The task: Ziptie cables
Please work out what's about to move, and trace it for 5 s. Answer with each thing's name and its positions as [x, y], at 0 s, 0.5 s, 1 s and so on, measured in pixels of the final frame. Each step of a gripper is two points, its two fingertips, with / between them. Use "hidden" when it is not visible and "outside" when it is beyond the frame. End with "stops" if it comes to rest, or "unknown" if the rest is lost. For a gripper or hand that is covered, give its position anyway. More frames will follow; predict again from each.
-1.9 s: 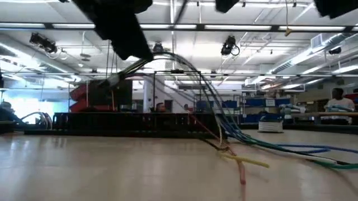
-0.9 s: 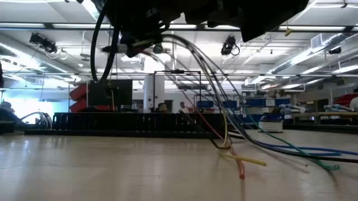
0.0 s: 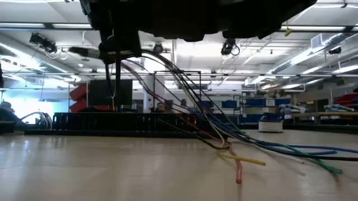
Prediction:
multicolored cable bundle: [199, 109] [186, 112] [187, 127] [187, 138] [187, 134] [186, 131] [187, 128] [187, 125] [182, 115] [173, 110] [170, 116]
black zip tie: [112, 58] [114, 59] [119, 76] [126, 87] [131, 74] [130, 68] [131, 60] [134, 59] [137, 47] [136, 39] [137, 50]
left gripper: [139, 52]/[134, 56] [123, 52]/[119, 58] [96, 55]/[100, 43] [78, 57]/[86, 40] [95, 65]/[91, 84] [112, 100]/[103, 112] [123, 105]/[113, 113] [123, 106]/[118, 107] [110, 105]/[111, 99] [97, 97]/[99, 84] [108, 88]/[105, 62]
right gripper: [110, 19]/[112, 23] [112, 23]/[115, 27] [119, 39]/[121, 43] [126, 48]/[127, 53] [131, 35]/[133, 40] [129, 28]/[131, 33] [128, 18]/[130, 24] [128, 18]/[131, 24] [131, 11]/[133, 14] [133, 3]/[135, 4] [131, 11]/[133, 15]

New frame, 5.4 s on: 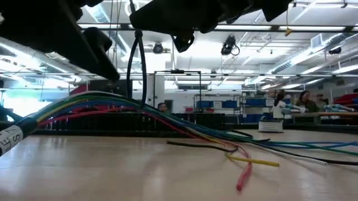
multicolored cable bundle: [168, 121] [167, 122] [167, 121] [167, 117] [165, 114] [159, 120] [154, 128] [156, 128] [157, 127] [159, 128] [157, 135]
black zip tie: [137, 59] [137, 62] [140, 65] [145, 69] [152, 77] [157, 89] [157, 93] [162, 93] [167, 93] stops
left gripper: [118, 80]/[111, 45] [106, 94]/[98, 87] [104, 108]/[97, 108] [107, 122]/[104, 115] [97, 126]/[97, 115] [58, 134]/[60, 123] [21, 142]/[24, 132] [10, 129]/[14, 120] [4, 112]/[14, 107] [19, 82]/[59, 94] [102, 63]/[107, 59]
right gripper: [130, 17]/[132, 24] [131, 20]/[133, 27] [132, 25]/[134, 32] [134, 32]/[136, 38] [139, 42]/[142, 49] [148, 55]/[152, 61] [153, 54]/[156, 61] [151, 52]/[154, 59] [149, 50]/[153, 58] [149, 50]/[153, 58] [146, 46]/[150, 53]

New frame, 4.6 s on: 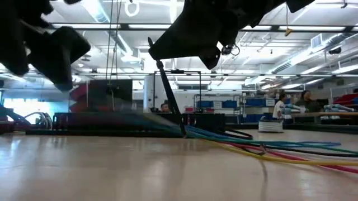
multicolored cable bundle: [159, 128] [157, 136] [157, 125] [156, 121] [156, 117] [156, 119] [156, 120] [156, 121] [157, 122] [156, 128] [156, 135]
black zip tie: [169, 92] [166, 89] [162, 74] [159, 68] [158, 65] [159, 66] [160, 68] [161, 70] [162, 72] [164, 77] [166, 82]
left gripper: [22, 75]/[68, 91] [122, 60]/[116, 51] [139, 12]/[142, 30] [145, 26]/[147, 42] [153, 38]/[153, 46] [155, 38]/[155, 44] [157, 41]/[157, 46] [159, 43]/[159, 48] [162, 51]/[162, 56] [167, 67]/[165, 73] [170, 85]/[169, 91]
right gripper: [149, 50]/[153, 58] [145, 45]/[149, 52] [144, 31]/[148, 37] [142, 27]/[146, 34] [143, 24]/[146, 30] [143, 25]/[146, 32] [145, 27]/[147, 33] [146, 29]/[149, 35] [147, 30]/[150, 36] [152, 29]/[155, 36] [160, 29]/[163, 35]

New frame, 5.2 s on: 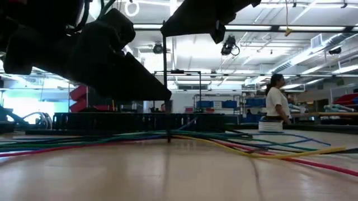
multicolored cable bundle: [157, 137] [157, 135] [157, 133] [153, 136] [156, 135] [157, 133] [158, 131] [159, 129] [160, 127] [161, 126] [169, 120]
black zip tie: [167, 84] [169, 82] [172, 79] [169, 90] [171, 86] [172, 81] [173, 77] [174, 74] [175, 71] [177, 71] [189, 65]
left gripper: [171, 93]/[170, 98] [173, 94]/[171, 99] [176, 94]/[174, 99] [171, 104]/[169, 110] [174, 98]/[173, 103] [176, 93]/[174, 99] [178, 90]/[176, 95] [179, 87]/[177, 93] [180, 85]/[179, 90] [182, 85]/[181, 90] [194, 77]/[192, 82]
right gripper: [161, 29]/[163, 35] [171, 25]/[173, 31] [176, 17]/[178, 23] [179, 0]/[182, 1] [193, 13]/[197, 17] [194, 14]/[196, 21] [191, 12]/[191, 21] [189, 15]/[191, 24] [192, 36]/[195, 45] [187, 31]/[188, 42] [183, 34]/[185, 44]

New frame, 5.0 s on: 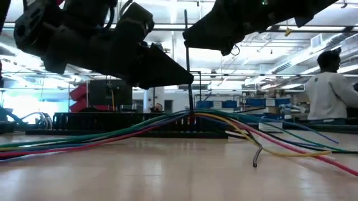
multicolored cable bundle: [169, 120] [170, 120] [170, 116] [170, 112] [170, 108] [169, 104] [169, 100] [170, 104] [170, 107] [170, 114] [170, 124]
black zip tie: [189, 65] [189, 65] [188, 63] [188, 61] [188, 60] [188, 60] [188, 61] [188, 65] [188, 68] [188, 74] [189, 84]
left gripper: [194, 77]/[192, 82] [195, 77]/[194, 82] [195, 77]/[193, 82] [195, 77]/[193, 82] [194, 78]/[193, 83] [194, 80]/[193, 84] [194, 82]/[192, 86] [192, 87]/[190, 91] [191, 91]/[189, 96] [188, 99]/[186, 104] [183, 112]/[181, 116]
right gripper: [183, 34]/[185, 44] [184, 38]/[186, 44] [182, 37]/[184, 42] [180, 35]/[182, 39] [181, 34]/[183, 38] [184, 32]/[185, 37] [186, 31]/[186, 36] [187, 31]/[188, 35] [207, 53]/[209, 55] [223, 89]/[228, 91] [228, 125]/[236, 127]

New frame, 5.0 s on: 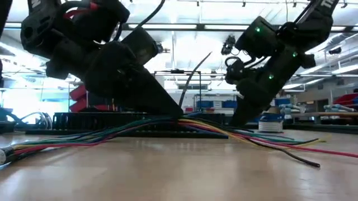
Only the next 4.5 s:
multicolored cable bundle: [170, 124] [170, 124] [171, 122] [172, 132] [172, 137] stops
black zip tie: [189, 84] [189, 82] [191, 85] [190, 108] [189, 121] stops
black zip tie: [234, 134] [234, 134] [234, 134] [234, 134] [234, 134] [228, 128] [222, 121] [236, 63] [243, 45] [219, 40]
left gripper: [183, 112]/[181, 116] [183, 112]/[181, 116] [185, 107]/[183, 112] [190, 100]/[188, 105] [195, 92]/[191, 100] [196, 92]/[192, 99] [196, 94]/[192, 100] [199, 62]/[200, 75] [170, 13]/[175, 32] [154, 1]/[163, 14]
right gripper: [228, 125]/[236, 127] [228, 117]/[234, 118] [228, 123]/[233, 124] [231, 123]/[235, 125] [232, 123]/[237, 125] [227, 118]/[231, 120] [220, 112]/[223, 115] [215, 57]/[218, 61] [217, 36]/[220, 41] [196, 31]/[198, 36]

